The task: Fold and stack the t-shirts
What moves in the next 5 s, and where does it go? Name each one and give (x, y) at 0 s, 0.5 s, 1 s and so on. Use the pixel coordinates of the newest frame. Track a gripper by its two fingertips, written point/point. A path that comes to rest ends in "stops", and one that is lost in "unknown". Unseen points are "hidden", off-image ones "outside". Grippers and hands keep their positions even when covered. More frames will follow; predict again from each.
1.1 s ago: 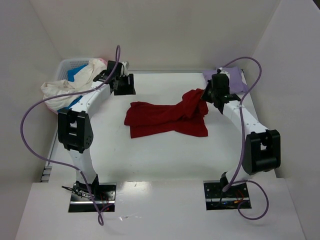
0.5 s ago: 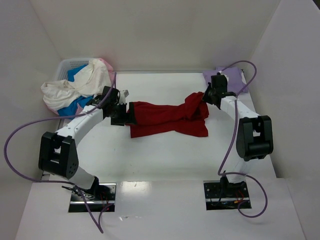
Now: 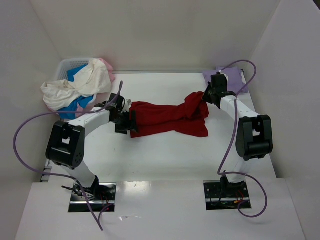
red t-shirt: (170, 117) (170, 117) (170, 117) (171, 116) (171, 116) (171, 116) (171, 116) (171, 116) (170, 115) (162, 102) (154, 84)
robot's left gripper: (128, 133)/(138, 132) (130, 135)/(137, 134) (134, 134)/(134, 134) (132, 125)/(132, 125) (132, 125)/(132, 125) (132, 126)/(132, 126) (132, 126)/(132, 126) (132, 127)/(132, 127) (128, 121)/(128, 121) (98, 78)/(98, 78) (72, 49)/(72, 49)
robot's right gripper: (204, 98)/(204, 98) (204, 97)/(204, 97) (204, 97)/(205, 97) (201, 99)/(213, 105) (176, 118)/(188, 122) (174, 127)/(185, 130) (171, 127)/(180, 129) (177, 128)/(179, 128) (180, 119)/(180, 119) (211, 52)/(211, 52) (235, 34)/(235, 34)

